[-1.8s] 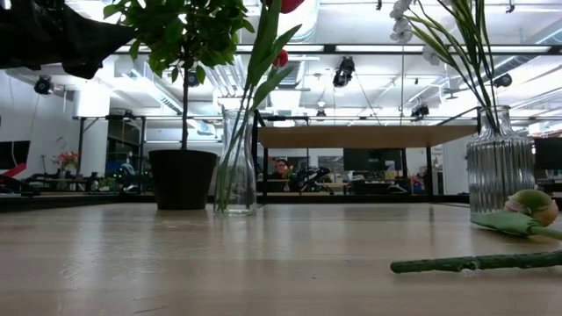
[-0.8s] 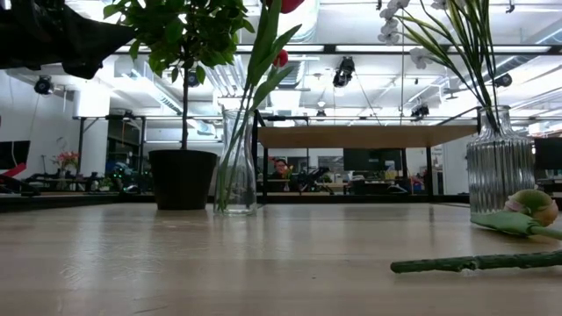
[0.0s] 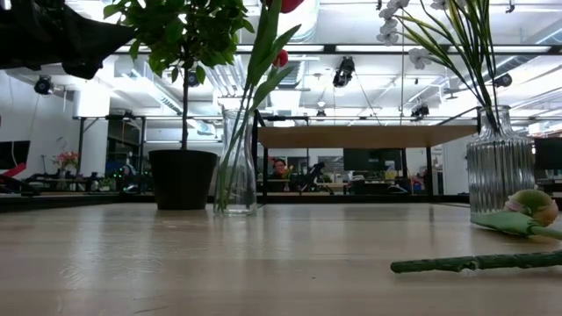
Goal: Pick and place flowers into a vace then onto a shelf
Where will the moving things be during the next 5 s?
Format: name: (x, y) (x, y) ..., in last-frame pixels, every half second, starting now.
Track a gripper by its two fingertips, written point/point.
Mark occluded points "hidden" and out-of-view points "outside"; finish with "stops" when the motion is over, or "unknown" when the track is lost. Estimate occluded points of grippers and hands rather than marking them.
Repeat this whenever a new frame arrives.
pink flower bud with green leaf and stem: (529, 217) (529, 217) (529, 217) (529, 217) (529, 217) (531, 218) (513, 219) (474, 193) (497, 78) hidden hidden
yellow flowers on thick green stem: (492, 262) (492, 262) (492, 262) (492, 262) (492, 262) (492, 262) (497, 265) (508, 271) (514, 273) stops
robot's left gripper: (127, 39)/(127, 39) (127, 38)/(127, 38) (127, 37)/(127, 37) (127, 37)/(126, 37) (127, 37)/(126, 37) (127, 38)/(127, 38) (127, 38)/(127, 38) (127, 38)/(127, 38) (127, 38)/(127, 38) (125, 28)/(125, 28) (121, 10)/(121, 10)
robot's right gripper: outside outside (503, 48)/(543, 53) (549, 64)/outside (526, 194)/outside (497, 223)/(534, 225) (525, 246)/(557, 247) (549, 227)/(550, 227) (347, 49)/(348, 50) outside outside

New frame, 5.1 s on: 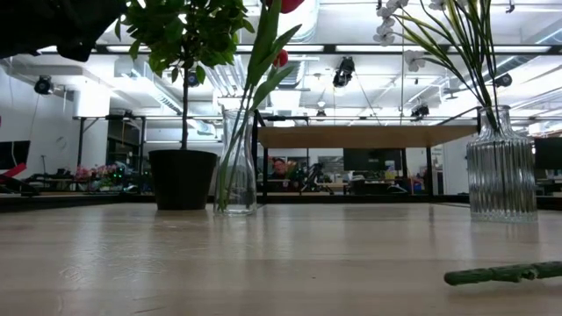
pink flower bud with green leaf and stem: hidden hidden hidden (545, 26) (546, 24) hidden hidden (558, 48) (524, 48) (509, 51) (500, 54)

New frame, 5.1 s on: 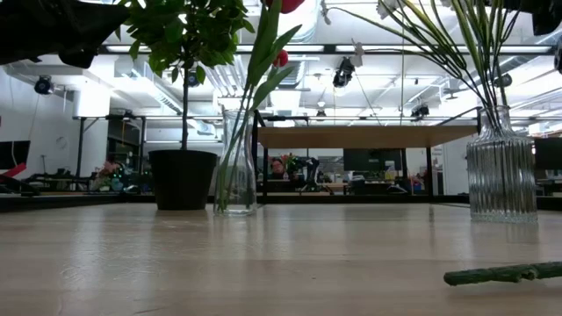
pink flower bud with green leaf and stem: (499, 54) (493, 57) (493, 61) (492, 66) (493, 72) (494, 79) (492, 83) stops
white flowers with long thin leaves: (448, 57) (448, 57) (448, 58) (449, 60) (452, 61) (459, 61) (466, 59) stops
robot's right gripper: outside (467, 1)/(467, 1) (465, 0)/(465, 0) (466, 14)/(466, 15) (470, 7)/(467, 20) outside outside outside outside outside outside

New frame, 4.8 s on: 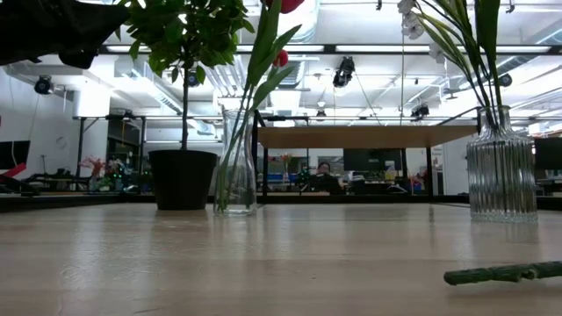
yellow flowers on thick green stem: (514, 273) (514, 273) (514, 273) (520, 265) hidden hidden hidden hidden hidden hidden (532, 193)

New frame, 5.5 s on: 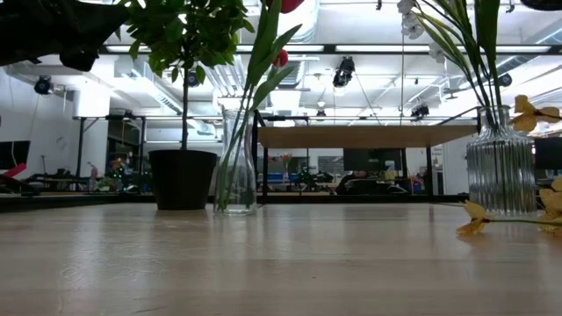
yellow flowers on thick green stem: (534, 193) (530, 194) (525, 195) (399, 84) hidden hidden hidden hidden (499, 53) (492, 48) (489, 61)
white flowers with long thin leaves: (466, 59) (466, 59) (466, 59) (466, 59) (466, 59) (466, 59) (465, 59) (460, 61) stops
robot's right gripper: outside outside outside outside outside outside outside outside outside outside (476, 5)/(476, 5)

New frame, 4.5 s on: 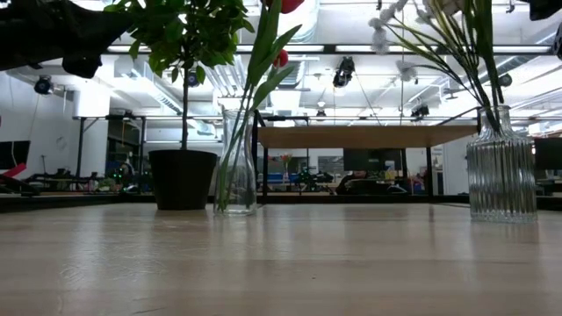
yellow flowers on thick green stem: (492, 48) (489, 61) (493, 68) (498, 75) (501, 79) stops
robot's right gripper: outside (476, 5)/(476, 5) (485, 42)/(485, 42) (497, 55)/(495, 57) (539, 22)/(507, 43) outside/(552, 27) outside outside outside/(558, 83) outside/(538, 102) (543, 106)/(514, 118)

